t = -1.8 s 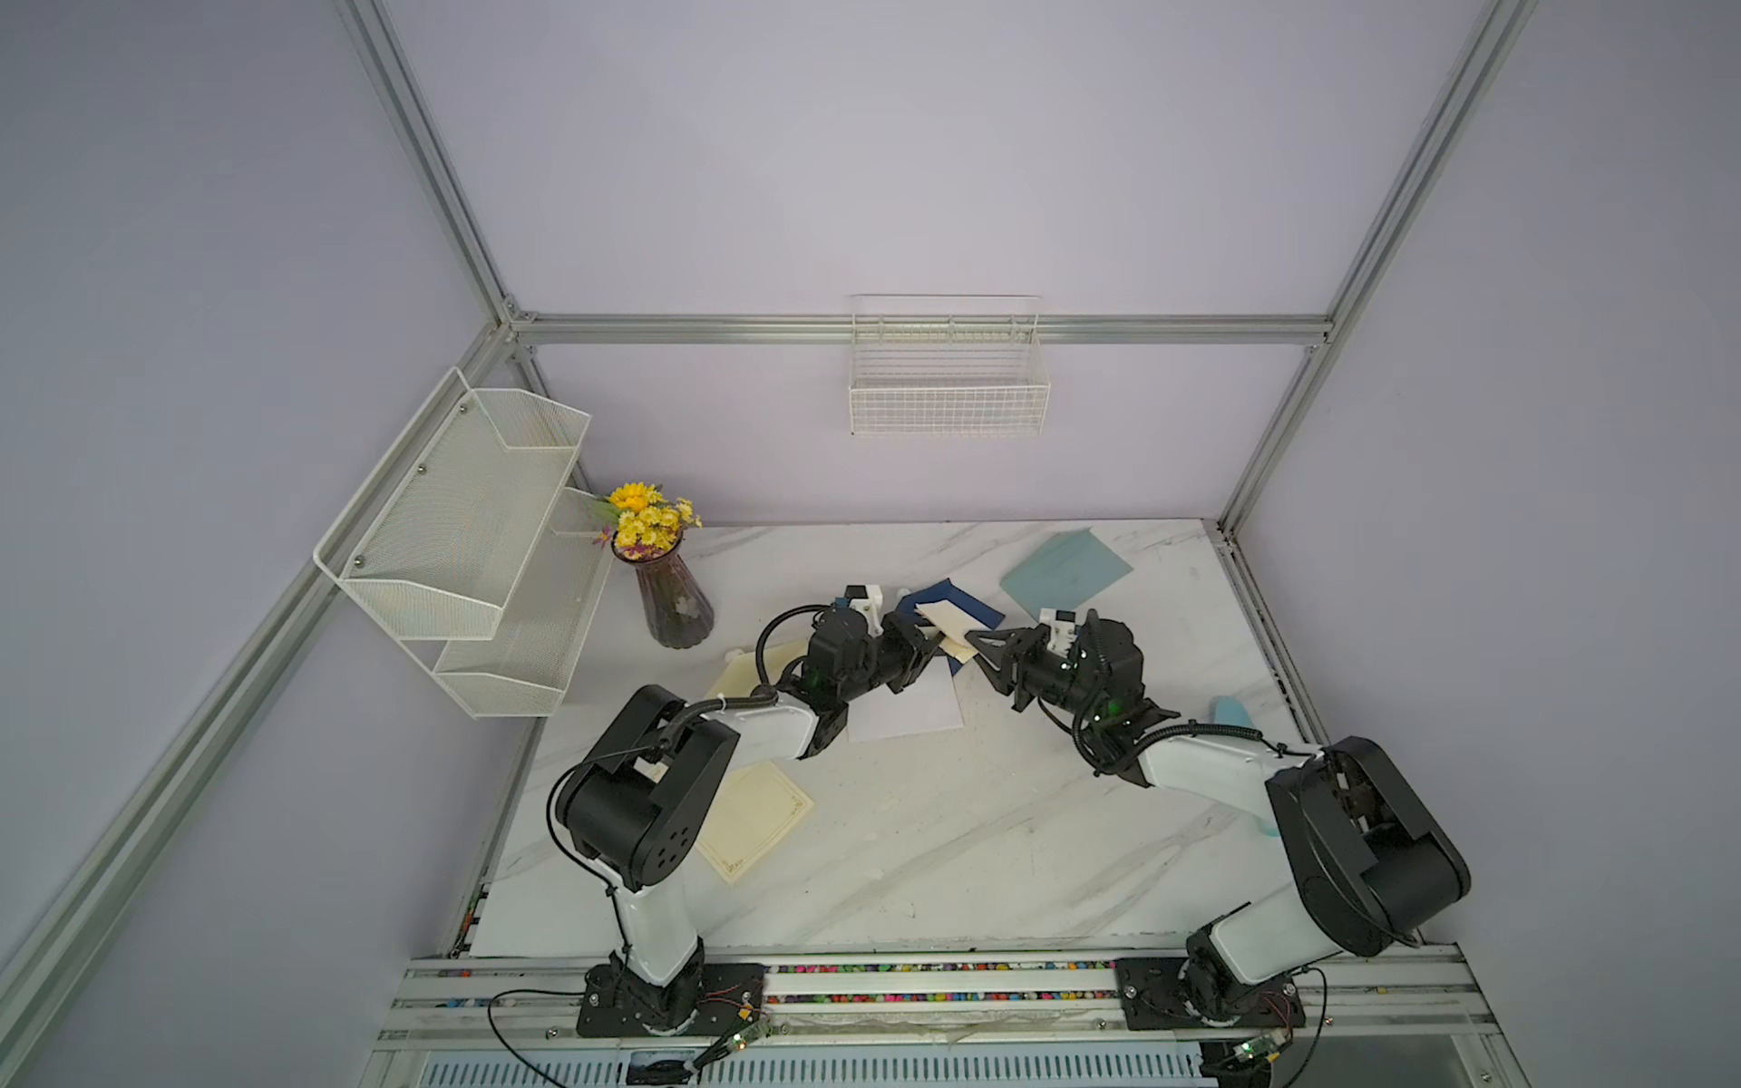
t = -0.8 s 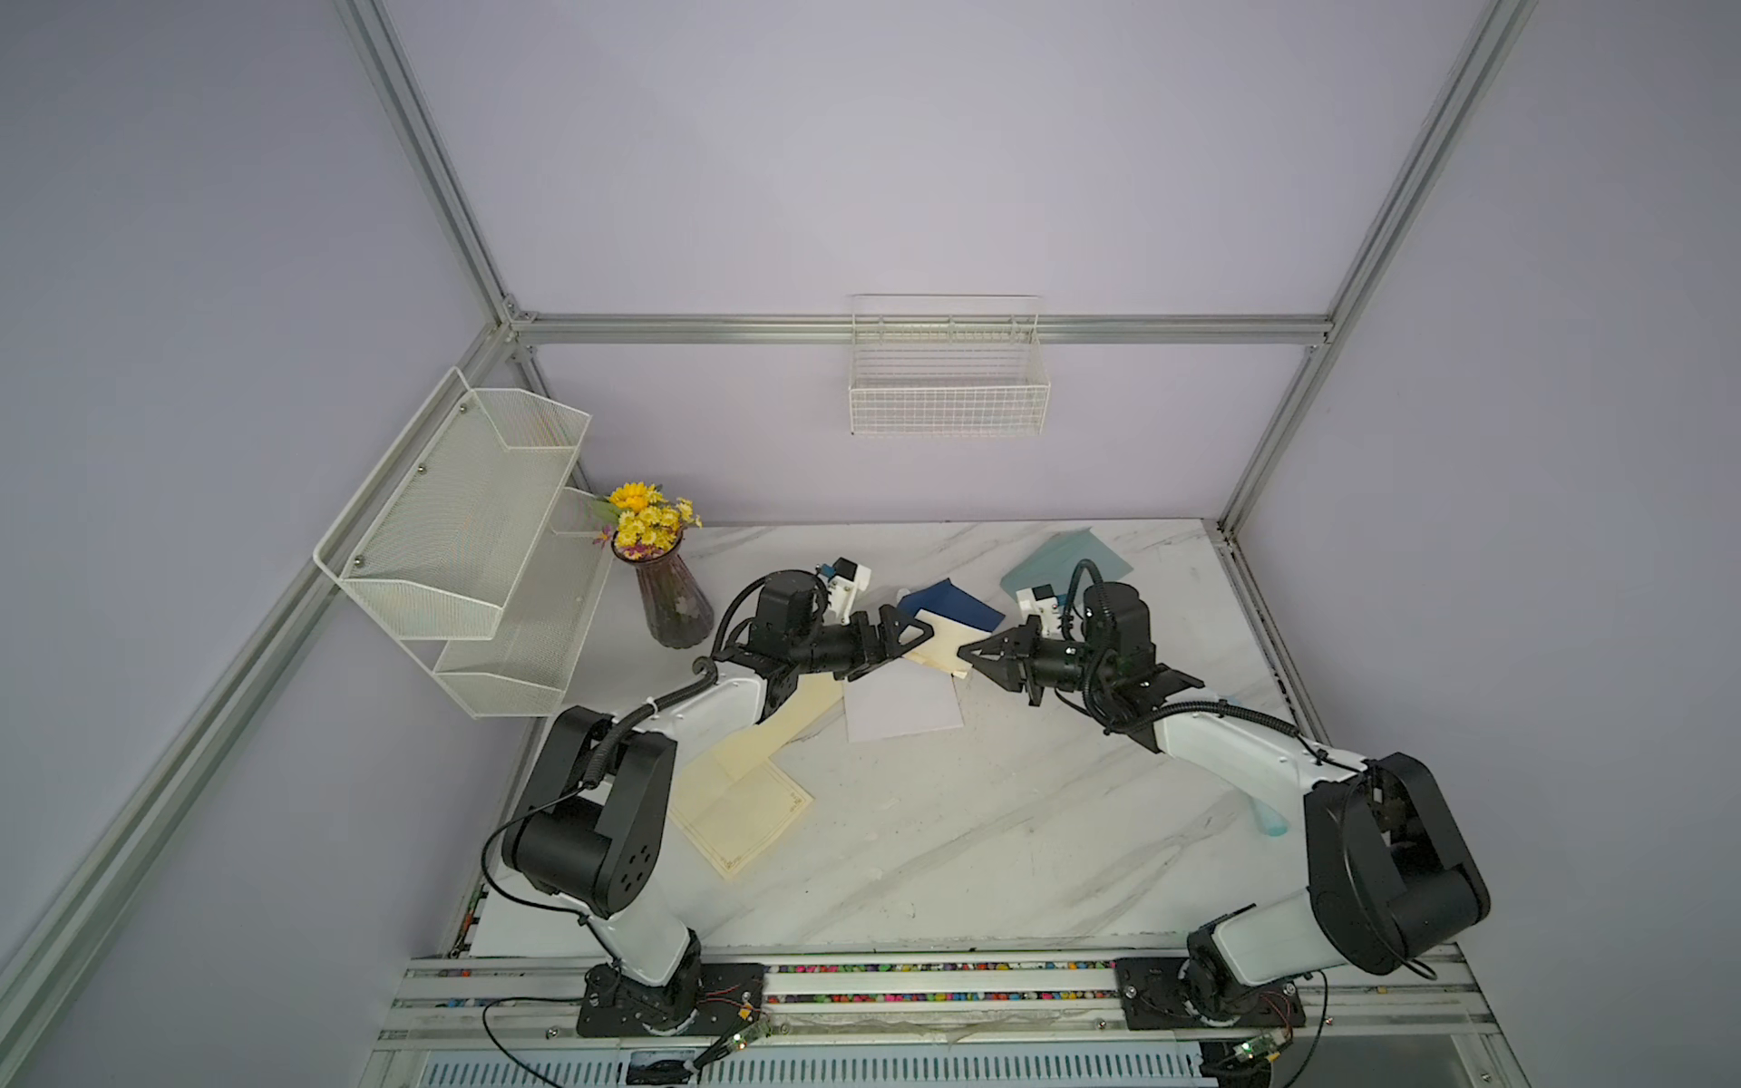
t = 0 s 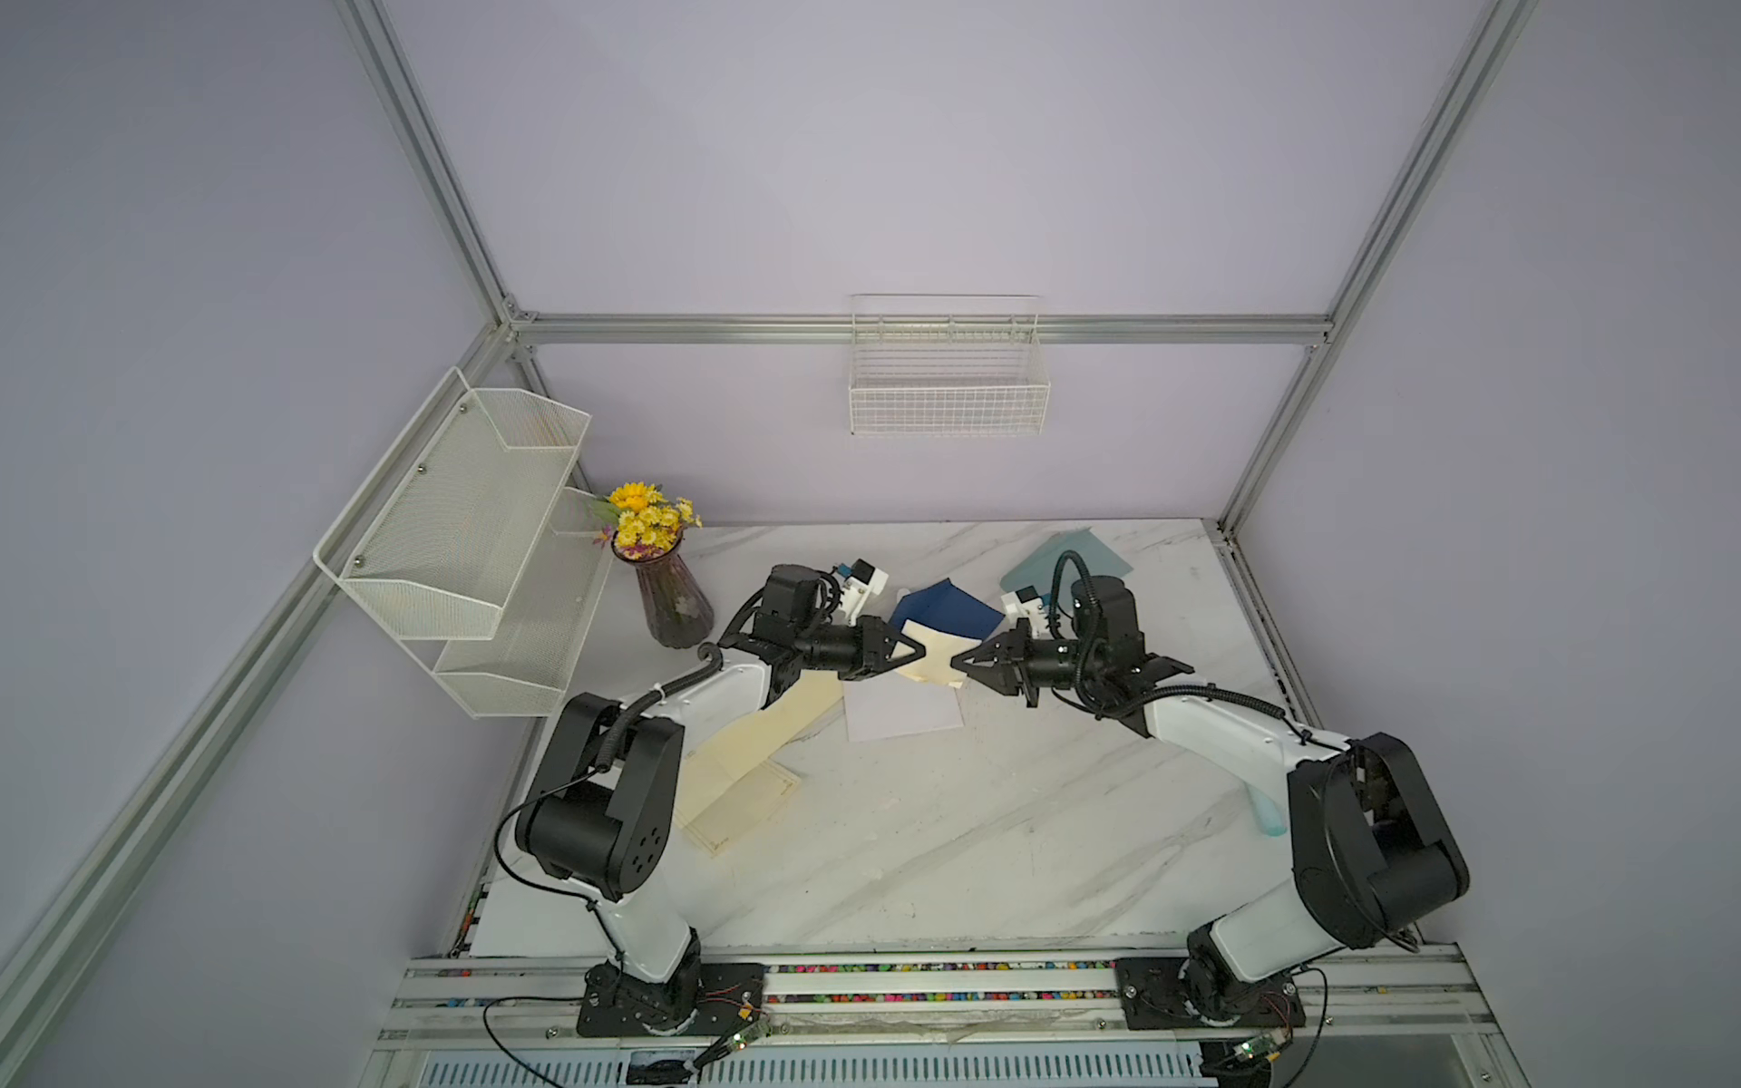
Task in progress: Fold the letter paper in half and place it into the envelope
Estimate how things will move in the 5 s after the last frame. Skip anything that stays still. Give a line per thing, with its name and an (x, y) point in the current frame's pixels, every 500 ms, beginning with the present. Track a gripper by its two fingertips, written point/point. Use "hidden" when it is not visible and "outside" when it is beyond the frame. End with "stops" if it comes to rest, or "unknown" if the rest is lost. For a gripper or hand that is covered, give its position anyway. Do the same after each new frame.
cream folded letter paper: (936, 656) (936, 634) (928, 612) (938, 605) (952, 605) (971, 616) (982, 627) (990, 636) (1005, 647) stops
robot's left gripper: (921, 653)/(925, 652) (920, 627)/(921, 627) (917, 613)/(917, 612) (934, 606)/(934, 605) (938, 610)/(939, 609) (918, 649)/(949, 606) (867, 611)/(921, 584) (876, 581)/(932, 577) (888, 596)/(927, 595) (908, 605)/(909, 605) (905, 596)/(906, 596)
robot's right gripper: (952, 664)/(953, 665) (944, 636)/(956, 677) (949, 614)/(951, 660) (942, 615)/(942, 627) (944, 612)/(944, 618) (959, 616)/(959, 618) (982, 634)/(982, 635) (991, 642)/(992, 643) (1005, 651)/(1006, 653) stops

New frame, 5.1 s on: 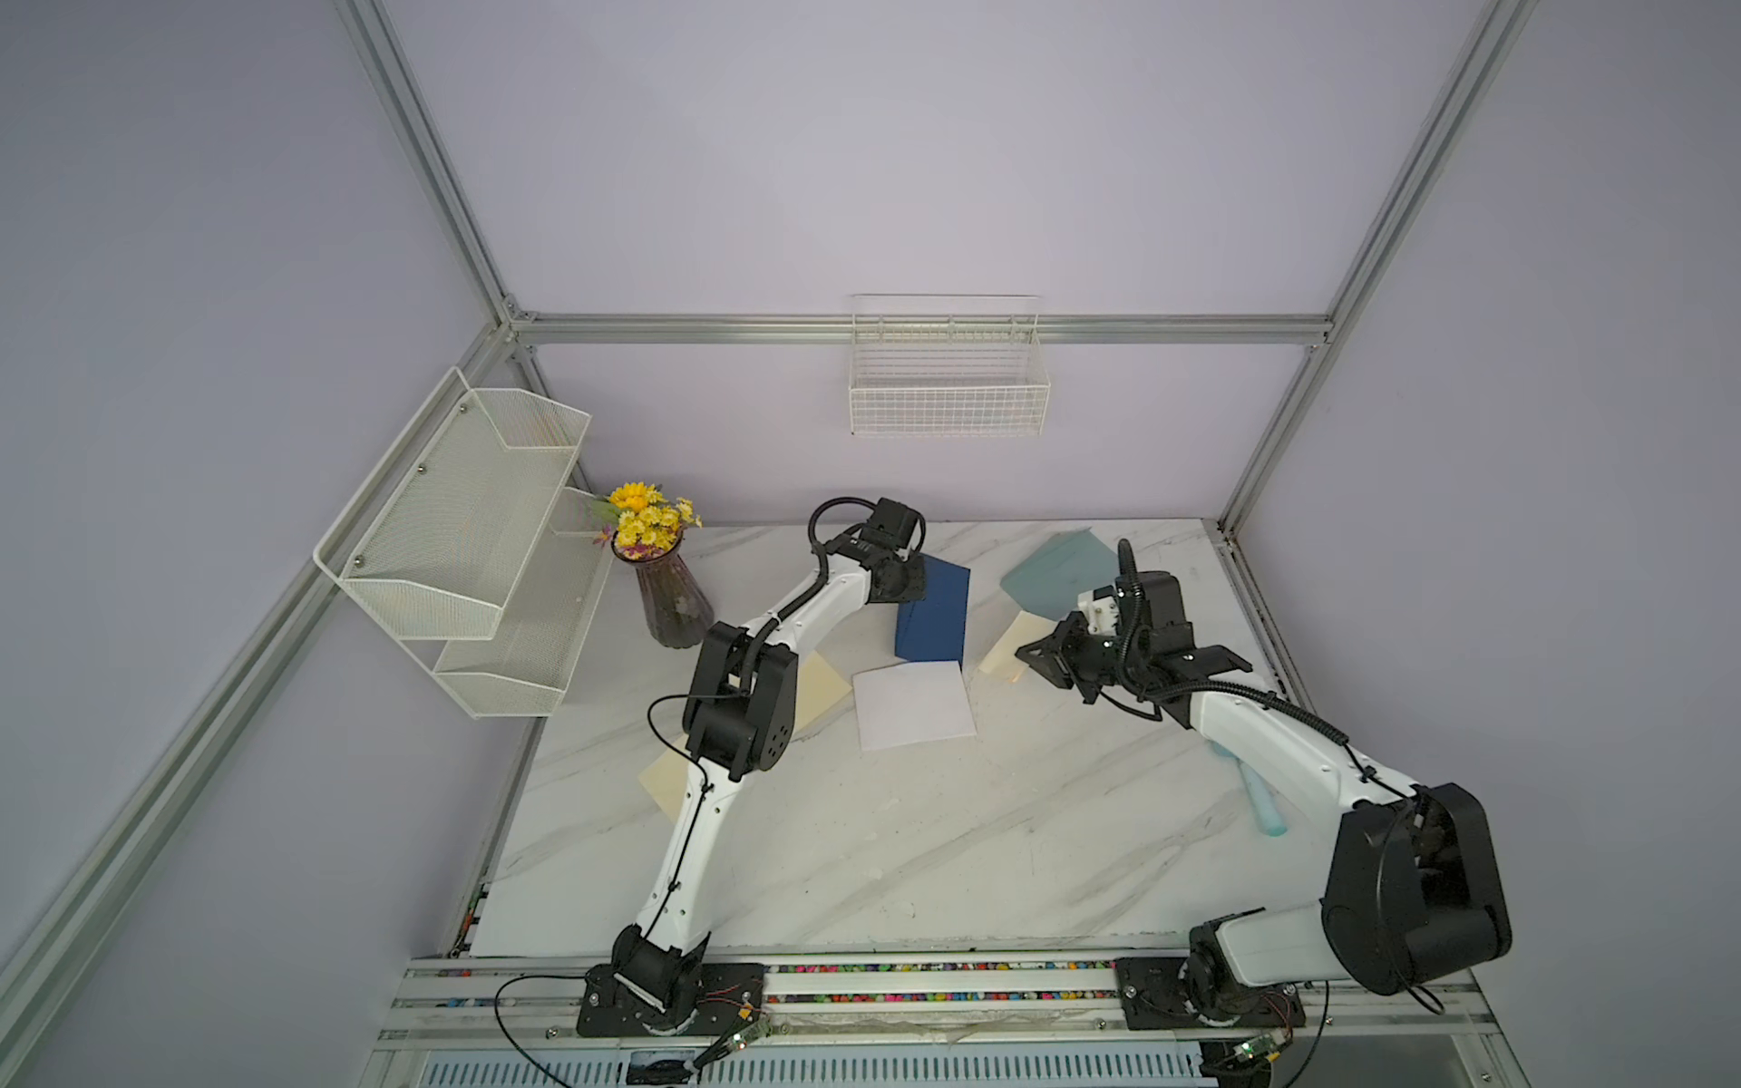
cream folded letter paper: (1017, 647) (1017, 647) (1015, 640) (964, 676) (936, 691) (933, 691) hidden (919, 696) hidden hidden hidden
dark blue envelope: (933, 612) (926, 578) (923, 588) (923, 627) (928, 689) (927, 704) (912, 693) (925, 680) (928, 689) (934, 741) (934, 757)
robot's left gripper: (905, 584)/(907, 584) (911, 545)/(912, 545) (906, 559)/(907, 559) (903, 595)/(905, 595) (926, 658)/(928, 658) (932, 671)/(934, 671) (937, 672)/(939, 672) (931, 658)/(933, 658) (934, 659)/(935, 659) (921, 707)/(922, 707) (910, 718)/(911, 718)
robot's right gripper: (1018, 654)/(1018, 655) (1019, 655)/(1020, 657) (1018, 643)/(1019, 645) (962, 684)/(963, 685) (934, 696)/(935, 697) (924, 687)/(926, 688) (913, 696)/(914, 697) (907, 684)/(931, 702) (915, 684)/(937, 701) (938, 689)/(960, 706) (944, 700)/(982, 725)

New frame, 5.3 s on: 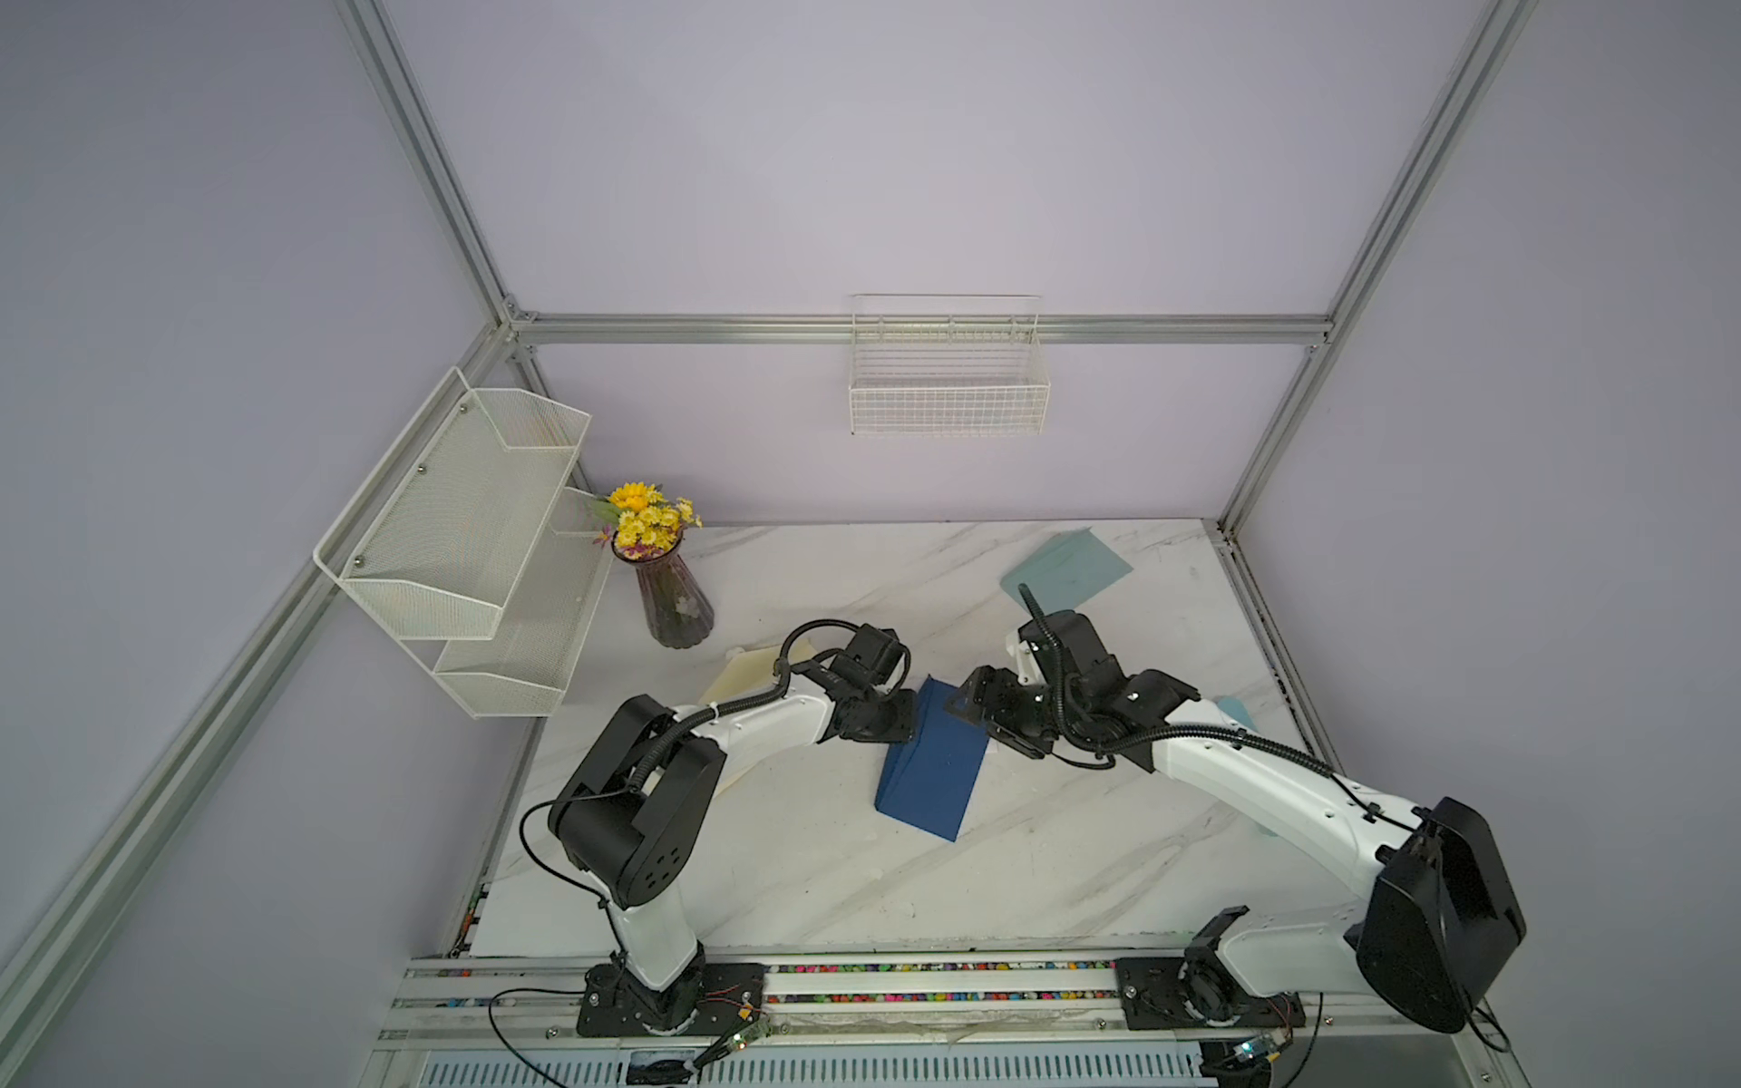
robot's left gripper: (899, 725)/(914, 725) (867, 699)/(921, 702) (854, 716)/(855, 716) (877, 733)/(878, 733) (898, 747)/(899, 747) (925, 759)/(927, 759) (943, 758)/(944, 758) (944, 759)/(945, 759) (943, 759)/(944, 759) (950, 749)/(951, 750) (960, 742)/(961, 742)
robot's right gripper: (946, 705)/(986, 729) (956, 715)/(996, 738) (957, 717)/(997, 740) (963, 734)/(985, 747) (970, 765)/(971, 766) (968, 762)/(969, 763) (966, 752)/(967, 753) (957, 743)/(958, 743) (969, 742)/(970, 743) (981, 749)/(982, 750) (982, 757)/(983, 758)

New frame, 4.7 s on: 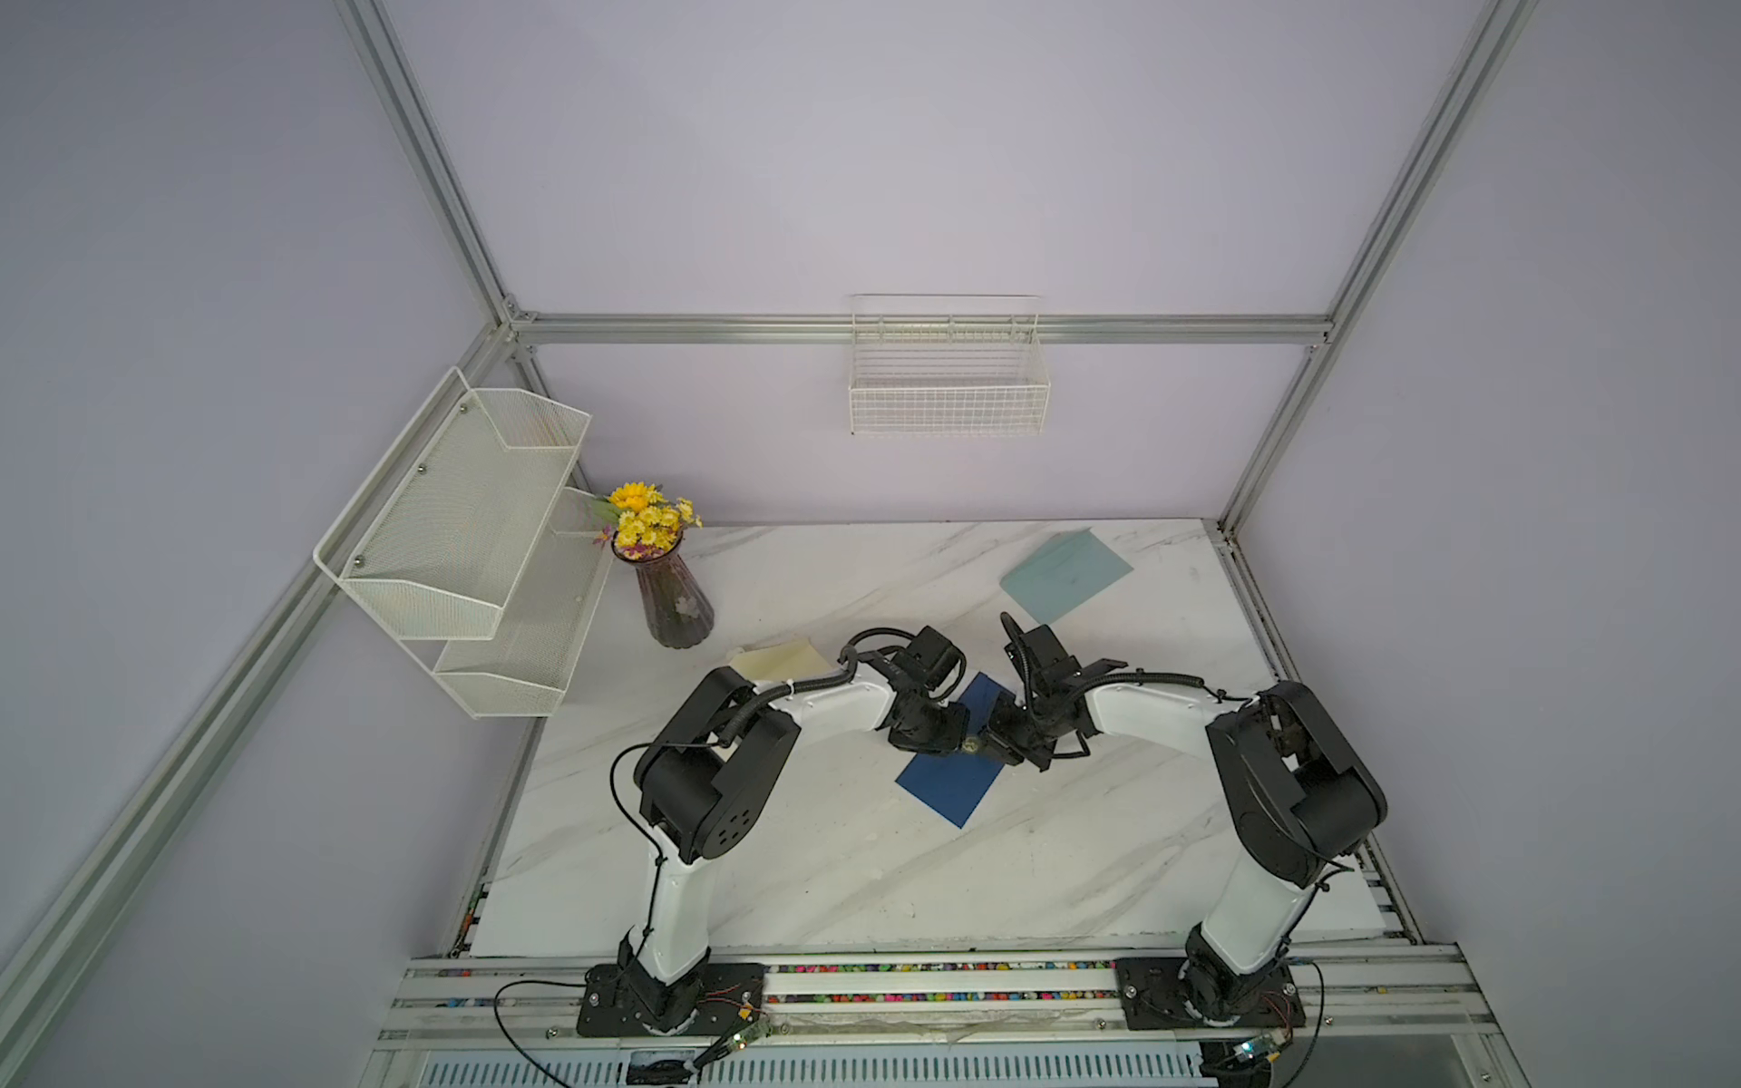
robot's left gripper: (954, 746)/(955, 747) (960, 742)/(961, 742) (961, 743)/(963, 743) (958, 741)/(959, 741) (958, 741)/(959, 741) (958, 741)/(960, 741) (958, 741)/(960, 741) (938, 732)/(939, 732) (931, 703)/(933, 703) stops
robot's right gripper: (985, 756)/(986, 756) (980, 758)/(981, 759) (972, 748)/(974, 749) (967, 740)/(968, 741) (988, 734)/(990, 734) (973, 728)/(974, 729) (969, 727)/(970, 728) (987, 736)/(988, 736) (1001, 738)/(1003, 738) (977, 721)/(1019, 740) (941, 747)/(963, 754)

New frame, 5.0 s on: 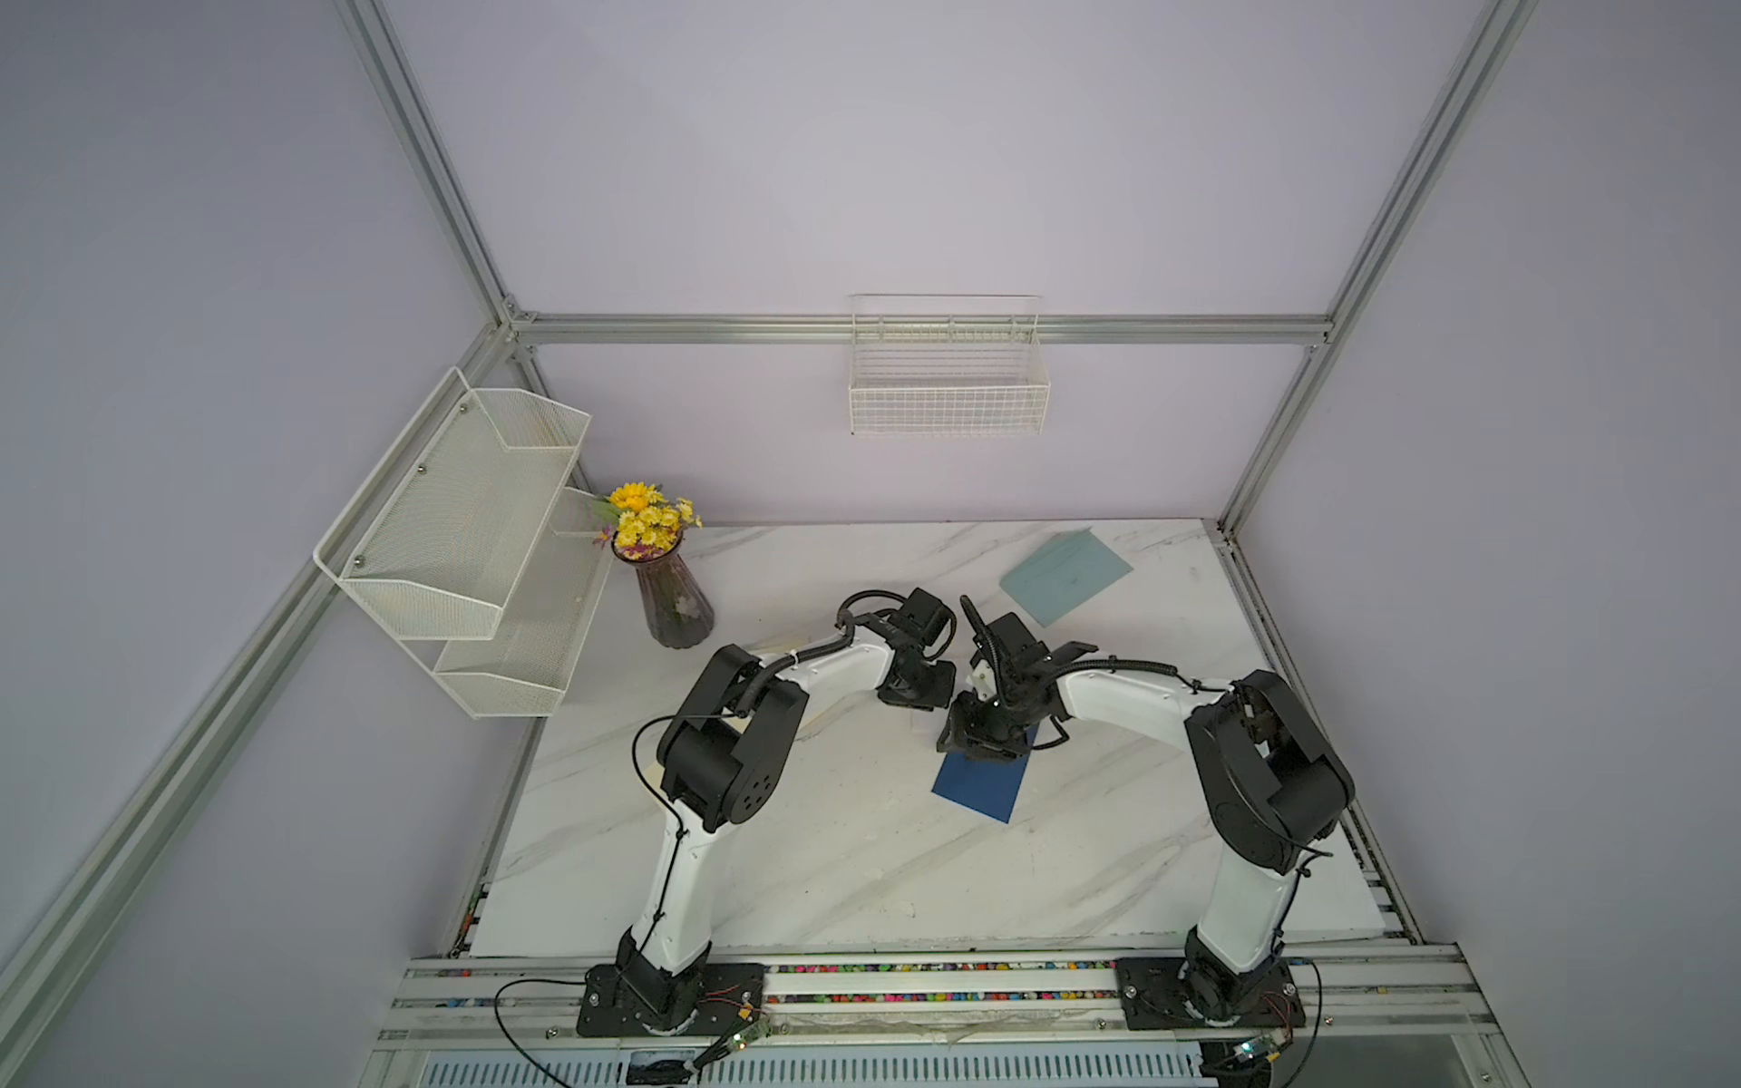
dark blue envelope: (987, 745) (987, 745) (990, 745) (1019, 743) (1049, 739) (1078, 732) stops
white letter paper: (911, 707) (911, 707) (911, 707) (911, 707) (924, 710) (945, 715) (922, 740) stops
robot's left gripper: (934, 701)/(935, 701) (933, 702)/(934, 702) (932, 703)/(933, 703) (932, 704)/(933, 704) (930, 706)/(931, 706) (916, 723)/(917, 723) (862, 757)/(885, 762) (827, 757)/(869, 764) (859, 749)/(893, 752) (875, 749)/(901, 751) (882, 748)/(904, 749)
robot's right gripper: (939, 746)/(965, 755) (962, 735)/(964, 736) (988, 742)/(990, 743) (1009, 744)/(1010, 744) (1064, 733)/(1065, 733) (1074, 730)/(1076, 730) (1000, 710)/(1044, 729) (945, 710)/(987, 731) (922, 709)/(957, 732) stops

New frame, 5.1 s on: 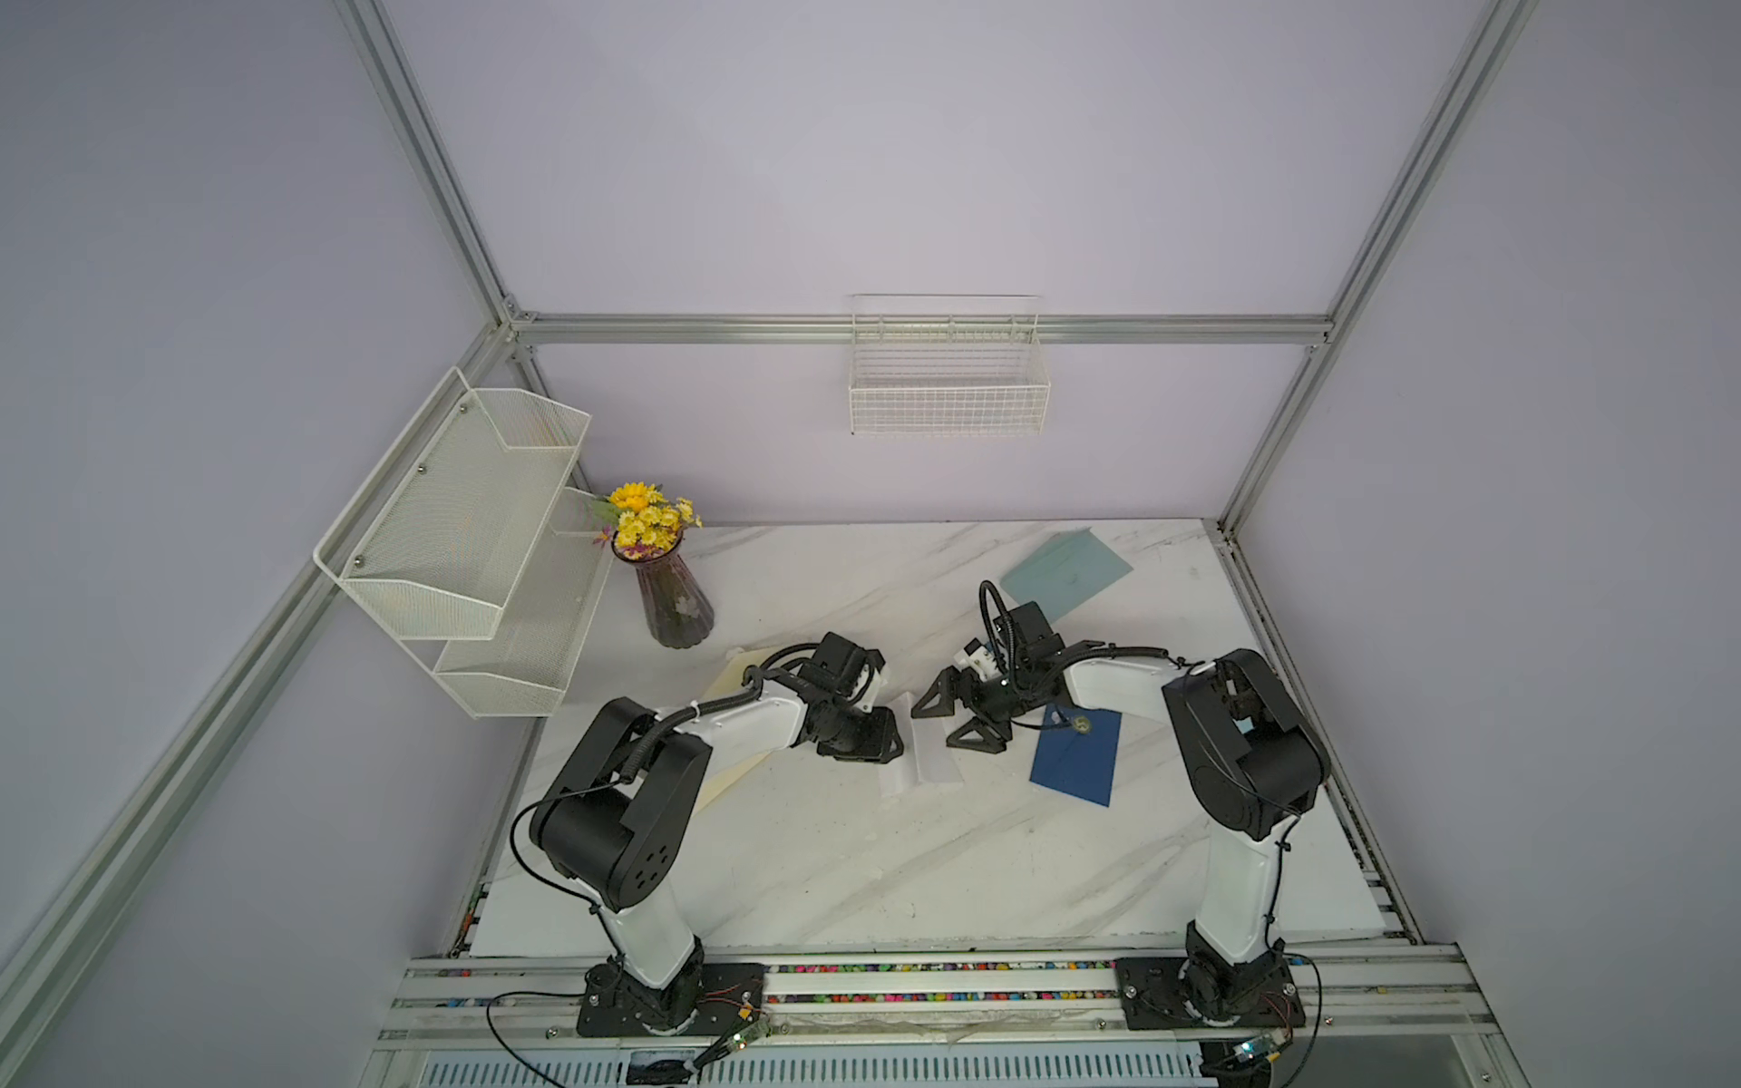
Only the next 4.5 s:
white letter paper: (917, 740) (921, 740) (932, 742) (953, 746) (970, 748) (984, 743) (980, 726) (969, 699) (956, 672) (944, 645)
robot's left gripper: (881, 751)/(903, 751) (886, 751)/(906, 751) (901, 739)/(921, 739) (922, 753)/(942, 754) (951, 750)/(970, 751) (961, 746)/(981, 748) (930, 731)/(961, 734) (889, 706)/(944, 689) (906, 683)/(947, 644) (907, 681)/(942, 637)
robot's right gripper: (913, 716)/(948, 745) (907, 716)/(944, 747) (918, 725)/(949, 748) (929, 726)/(969, 750) (951, 723)/(985, 740) (978, 724)/(999, 731) (986, 713)/(988, 713) (976, 676)/(977, 677) (949, 636)/(950, 637) (950, 631)/(950, 632)

